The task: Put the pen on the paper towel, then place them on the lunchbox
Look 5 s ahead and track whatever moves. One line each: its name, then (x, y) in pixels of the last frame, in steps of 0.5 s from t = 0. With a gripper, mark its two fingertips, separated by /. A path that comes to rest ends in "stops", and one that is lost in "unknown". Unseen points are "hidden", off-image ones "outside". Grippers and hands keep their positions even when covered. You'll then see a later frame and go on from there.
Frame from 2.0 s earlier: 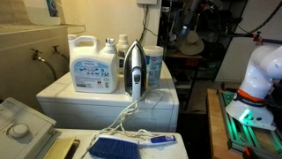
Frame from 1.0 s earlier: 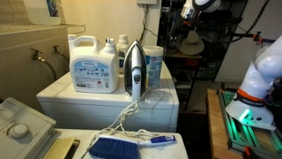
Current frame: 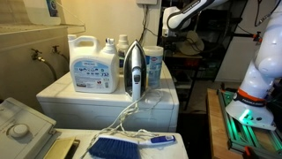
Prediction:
gripper: (171, 57)/(161, 58) (168, 60)/(159, 61) (165, 62)/(156, 62) (161, 64)/(158, 64) (159, 60)/(158, 60) (156, 62)/(154, 62) (153, 67)/(151, 67) (154, 63)/(146, 63) (155, 61)/(144, 60) (150, 66)/(139, 65) (146, 68)/(136, 69)

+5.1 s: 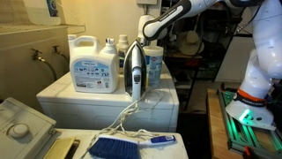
gripper: (146, 68)/(136, 69) (144, 67)/(141, 68) (147, 64)/(147, 64) (154, 65)/(154, 65) (156, 68)/(155, 68) (159, 69)/(154, 70) (162, 63)/(152, 65) (164, 68)/(154, 68) (159, 69)/(150, 69) (155, 70)/(152, 70) (154, 70)/(152, 70)

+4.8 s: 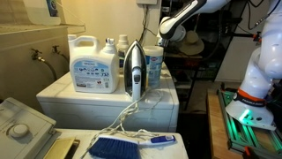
white paper towel: (155, 66) (156, 62) (151, 56) (143, 53) (131, 55) (125, 60) stops
gripper: (154, 70)/(152, 70) (152, 62)/(151, 62) (152, 58)/(151, 58) (140, 47)/(139, 46) (129, 49)/(128, 48) (123, 55)/(122, 54) (120, 59)/(119, 58) (120, 62)/(118, 61) (122, 62)/(115, 58) (123, 60)/(113, 53) (127, 59)/(116, 53)

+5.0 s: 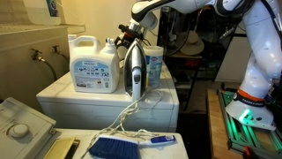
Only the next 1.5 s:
gripper: (127, 59)/(116, 53) (130, 55)/(118, 50) (138, 38)/(126, 34) (151, 26)/(141, 23)

